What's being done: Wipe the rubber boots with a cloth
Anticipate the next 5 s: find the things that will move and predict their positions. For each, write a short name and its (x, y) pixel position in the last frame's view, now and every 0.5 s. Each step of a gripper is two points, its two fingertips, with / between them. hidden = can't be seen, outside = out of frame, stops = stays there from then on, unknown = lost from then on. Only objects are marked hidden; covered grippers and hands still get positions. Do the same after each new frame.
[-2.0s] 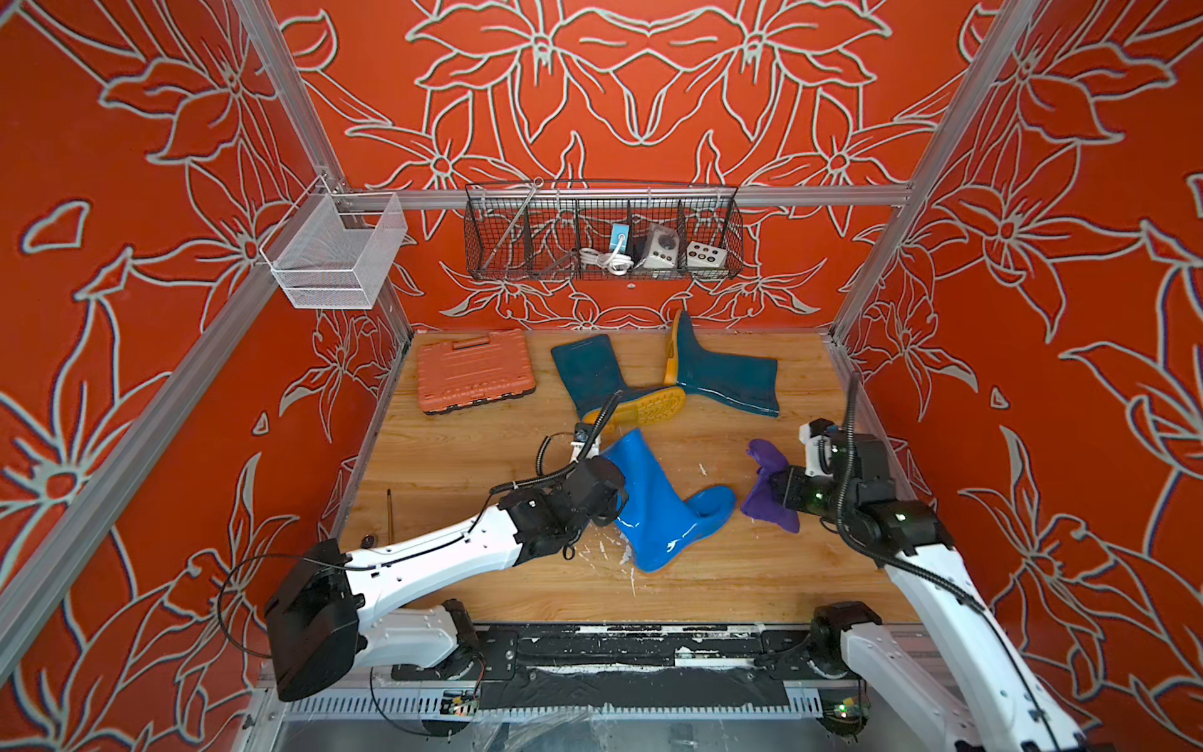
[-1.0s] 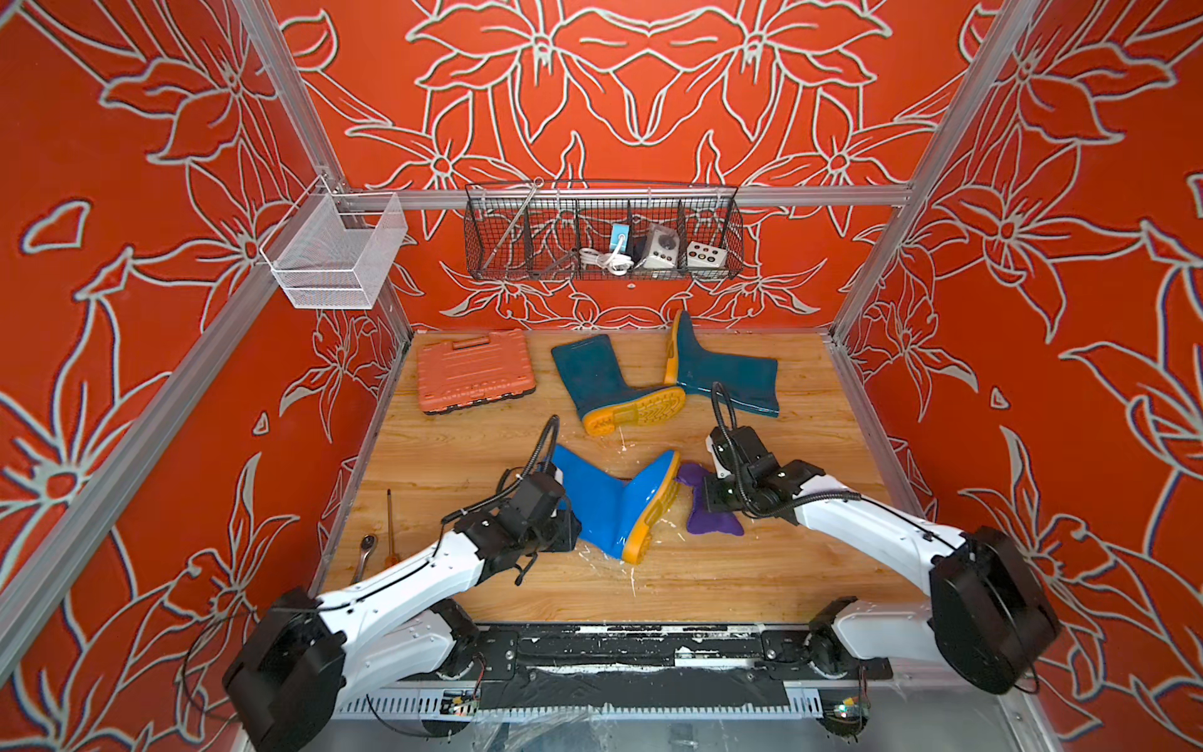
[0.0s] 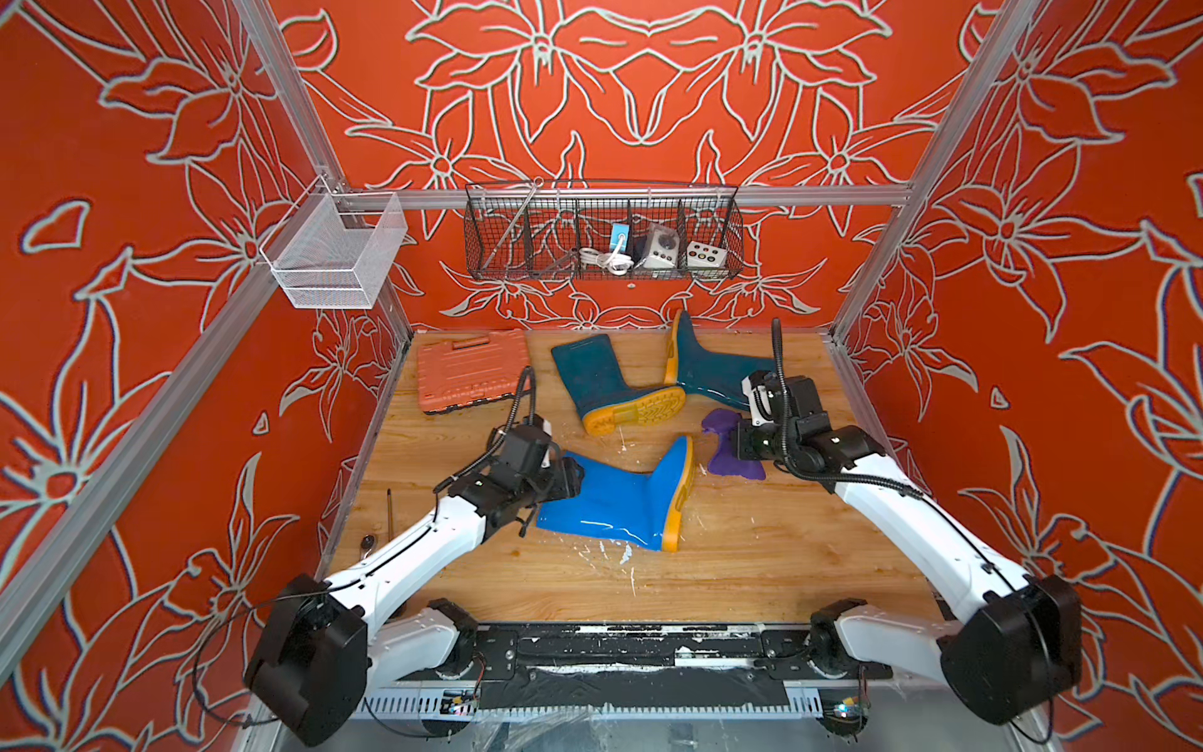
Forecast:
purple cloth: (731, 446) (716, 474) (722, 447) (654, 466) (593, 482) (613, 474) (588, 496) (568, 487) (633, 462) (637, 474) (628, 488)
left gripper: (581, 468)/(573, 491) (573, 474)/(560, 489) (571, 502)/(560, 511) (568, 514)/(561, 522) (566, 520)/(560, 528) (566, 519)/(560, 527) (562, 526)/(558, 534) stops
right gripper: (737, 438)/(739, 449) (720, 459)/(722, 470) (724, 434)/(726, 446) (654, 457)/(659, 467) (585, 470)/(593, 480) (605, 462)/(613, 472) (586, 491)/(594, 500) (562, 481)/(570, 491) (641, 459)/(647, 468) (647, 469)/(652, 479) (638, 483)/(644, 492)

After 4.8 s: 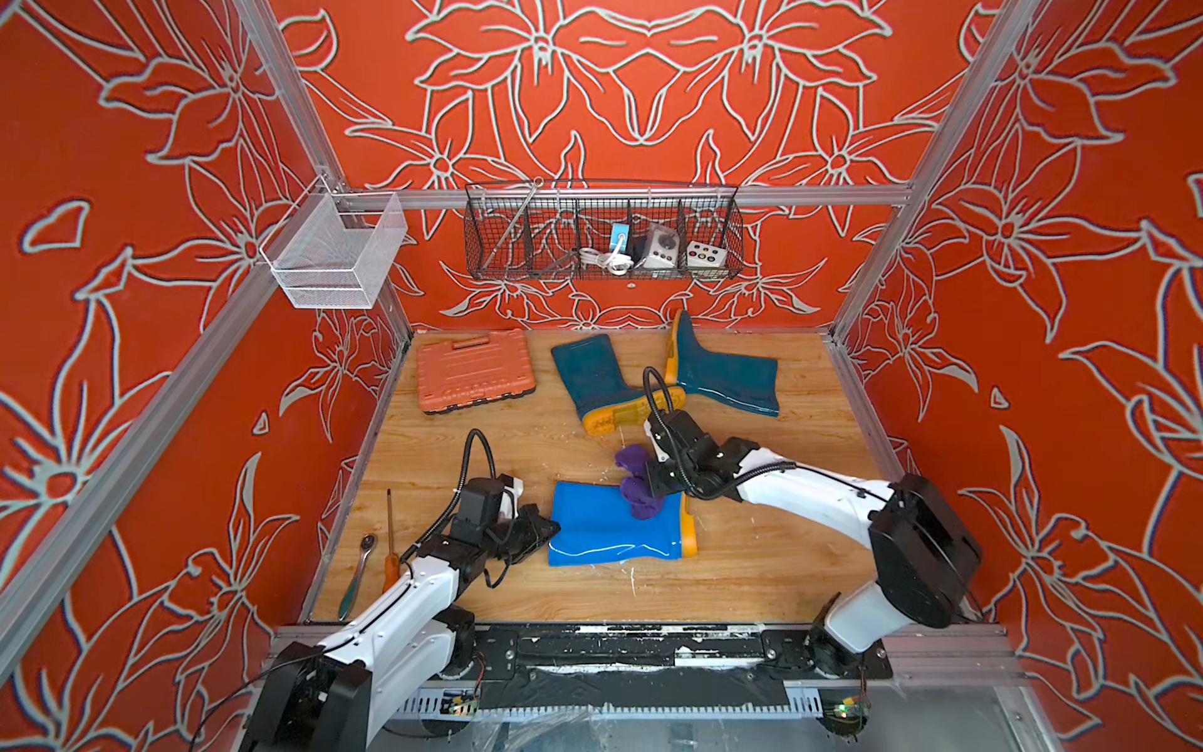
bright blue rubber boot: (626, 515) (626, 515) (626, 515) (628, 511) (630, 509) (632, 498) stops
purple cloth: (639, 481) (611, 498) (583, 515) (601, 510) (585, 525) (626, 517) (596, 532) (646, 536) (604, 543) (615, 513) (650, 473)
left gripper: (558, 526)/(556, 532) (559, 526)/(556, 532) (560, 525)/(556, 532) (564, 518)/(560, 526) (564, 515)/(560, 523) (573, 491)/(570, 498) (576, 485)/(573, 492) (577, 483)/(573, 491) (576, 483)/(572, 491) (574, 492)/(570, 500) (572, 496)/(568, 504)
right gripper: (650, 476)/(656, 485) (619, 494)/(625, 503) (587, 512)/(595, 521) (603, 508)/(610, 518) (590, 526)/(598, 536) (639, 528)/(645, 540) (609, 543)/(617, 553) (659, 546)/(665, 555) (614, 549)/(621, 560) (618, 515)/(627, 525) (650, 467)/(659, 476)

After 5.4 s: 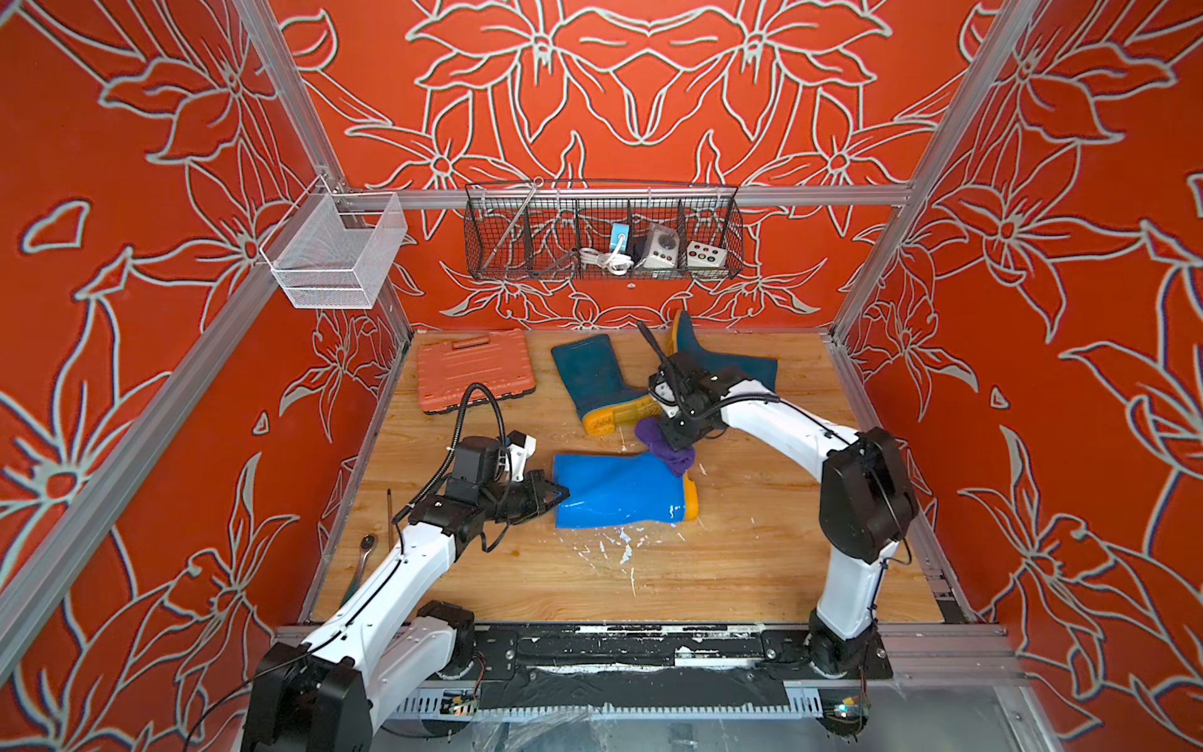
bright blue rubber boot: (628, 483) (630, 496) (641, 494) (641, 494) (640, 494) (639, 494) (639, 494) (638, 493) (635, 490) (609, 486) (549, 477)
purple cloth: (664, 446) (626, 485) (694, 412) (677, 446) (687, 488) (702, 506) (720, 495) (752, 483) (746, 494) stops
left gripper: (570, 489)/(566, 496) (575, 502)/(571, 509) (588, 500)/(585, 508) (589, 501)/(585, 509) (591, 496)/(588, 504) (592, 493)/(588, 500) (592, 493)/(588, 500) (589, 491)/(585, 499) (587, 487)/(583, 495) (583, 464)/(580, 471) (563, 437)/(559, 445)
right gripper: (669, 431)/(677, 438) (620, 470)/(628, 478) (684, 395)/(694, 400) (676, 432)/(684, 439) (692, 476)/(700, 484) (708, 495)/(715, 504) (725, 480)/(731, 490) (754, 460)/(758, 476) (743, 457)/(747, 483) (681, 482)/(693, 507) (583, 495)/(599, 514)

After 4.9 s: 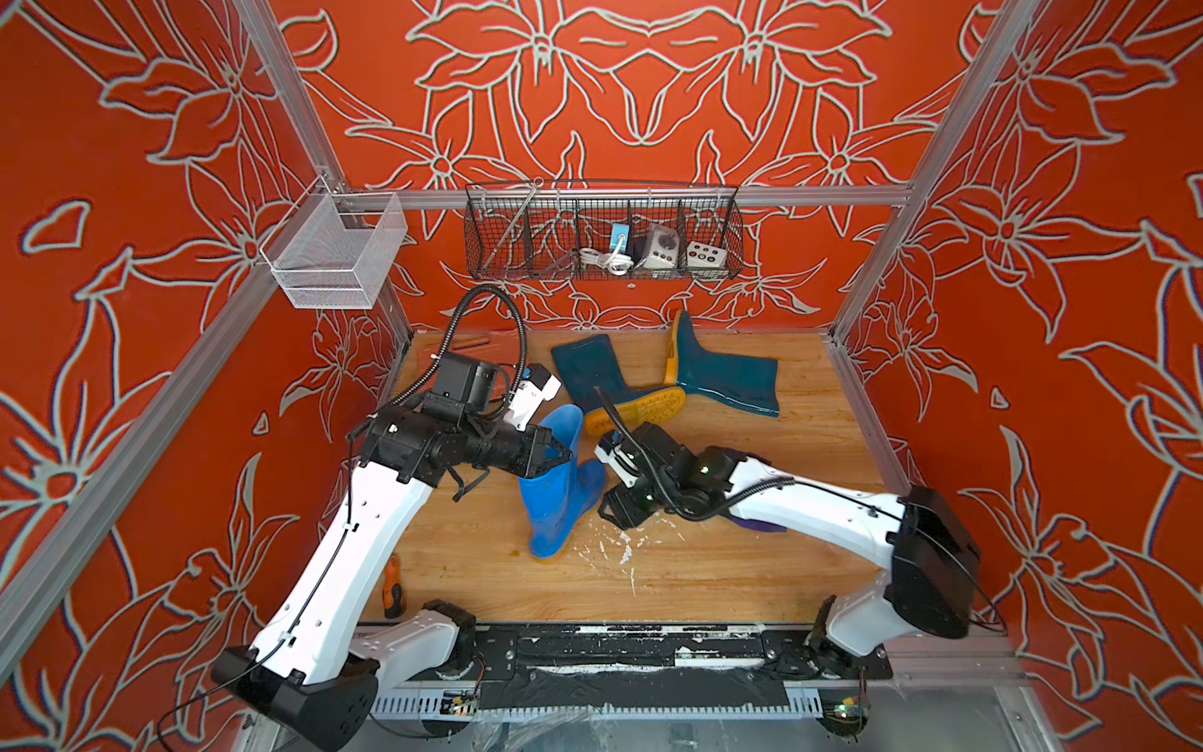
bright blue rubber boot: (562, 483) (513, 461) (513, 428) (517, 423) stops
dark teal rubber boot: (611, 385) (611, 385) (611, 385) (611, 388) (611, 392) (611, 396) (644, 460) (652, 474) (652, 478) (652, 506) (652, 506)
left gripper: (570, 451)/(566, 459) (545, 397)/(539, 406) (541, 369)/(536, 377) (541, 365)/(535, 375) (535, 363)/(531, 377) (530, 361)/(527, 380) (528, 361)/(525, 380) (527, 401)/(523, 422) (524, 470)/(515, 495) (534, 485)/(518, 515) (550, 511)/(527, 538)
right gripper: (601, 506)/(618, 525) (532, 466)/(547, 483) (531, 429)/(544, 444) (550, 418)/(562, 433) (574, 413)/(588, 427) (598, 408)/(613, 422) (664, 480)/(679, 493) (710, 486)/(717, 505) (703, 484)/(713, 501) (711, 494)/(719, 513) (746, 465)/(747, 489)

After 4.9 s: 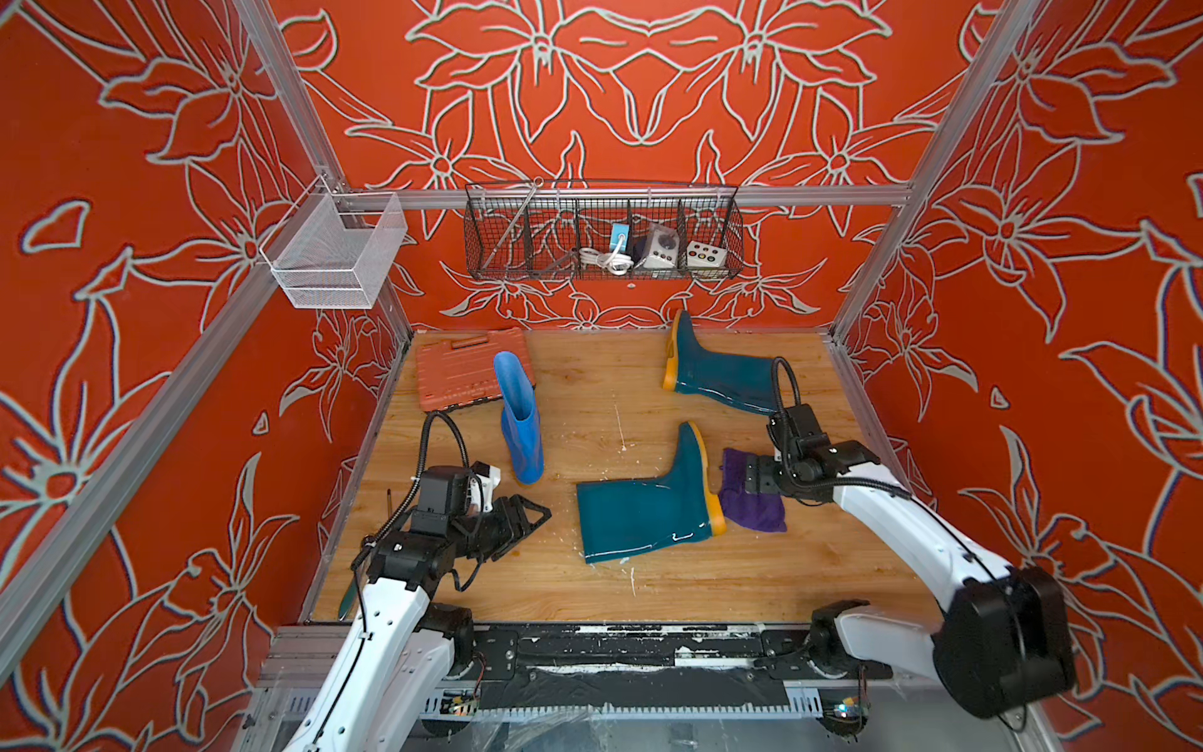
purple cloth: (750, 494) (722, 490) (695, 485) (666, 483) (630, 490) (604, 495) (617, 490) (627, 484) (588, 502) (612, 493) (603, 501)
left gripper: (549, 509)/(524, 538) (562, 518)/(540, 542) (574, 526)/(557, 547) (585, 532)/(571, 551) (590, 533)/(576, 553) (595, 534)/(581, 555) (598, 535)/(585, 555) (593, 538)/(580, 557) (583, 547)/(572, 568) stops
right gripper: (750, 464)/(750, 489) (724, 469)/(726, 488) (698, 474)/(703, 487) (670, 478)/(677, 488) (634, 483)/(641, 493) (608, 486)/(616, 496) (624, 483)/(632, 493) (635, 479)/(642, 488) (593, 494)/(600, 503) (620, 487)/(627, 496) (608, 495)/(616, 504)

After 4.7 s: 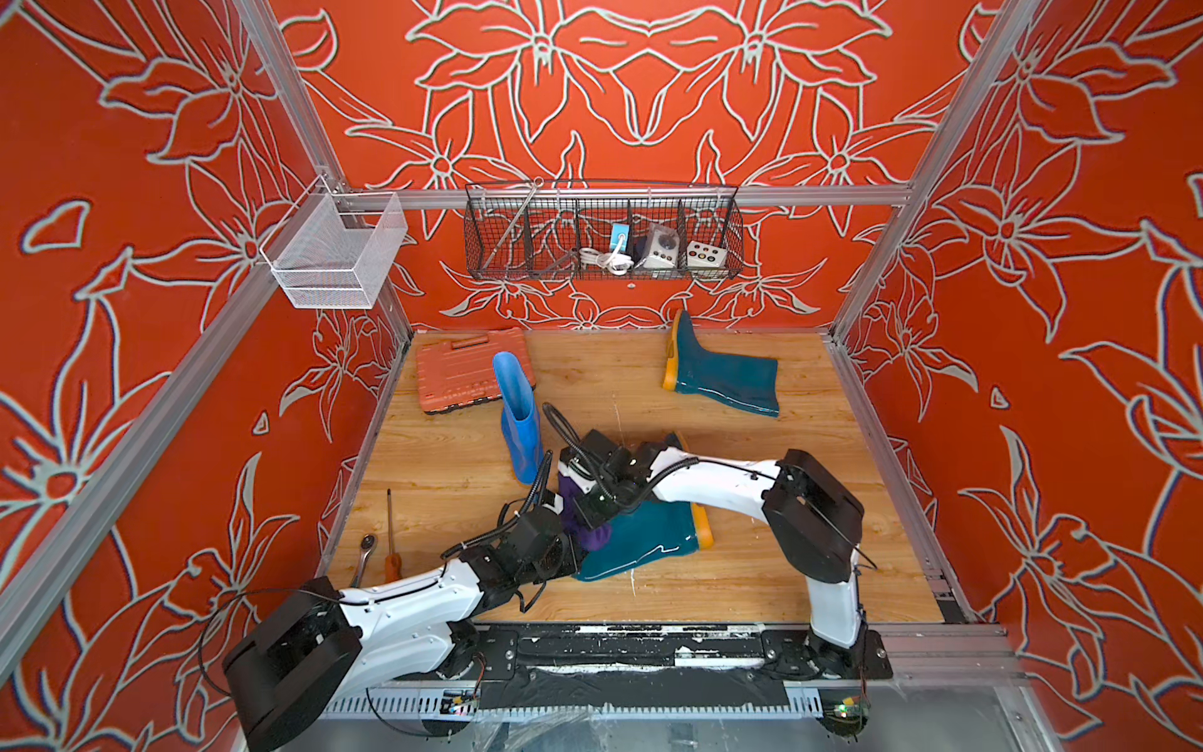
dark teal rubber boot: (641, 521) (643, 519) (644, 517) (648, 515) (651, 512) (655, 509) (655, 509) (655, 506) (656, 501) stops
purple cloth: (583, 513) (613, 495) (644, 477) (644, 487) (633, 507) (644, 511) (639, 522) (636, 524) (645, 520) (669, 527) (645, 532)
left gripper: (585, 547)/(575, 568) (588, 546)/(578, 566) (591, 545)/(580, 564) (596, 542)/(585, 561) (602, 538)/(590, 556) (606, 536)/(595, 553) (608, 534)/(597, 553) (613, 530)/(602, 547) (619, 524)/(607, 539) stops
right gripper: (585, 506)/(592, 515) (620, 489)/(628, 499) (656, 473)/(663, 482) (657, 485)/(665, 494) (646, 508)/(654, 517) (659, 512)/(666, 522) (651, 525)/(659, 534) (649, 529)/(656, 538) (660, 526)/(668, 536) (684, 537)/(690, 548) (662, 543)/(667, 555)

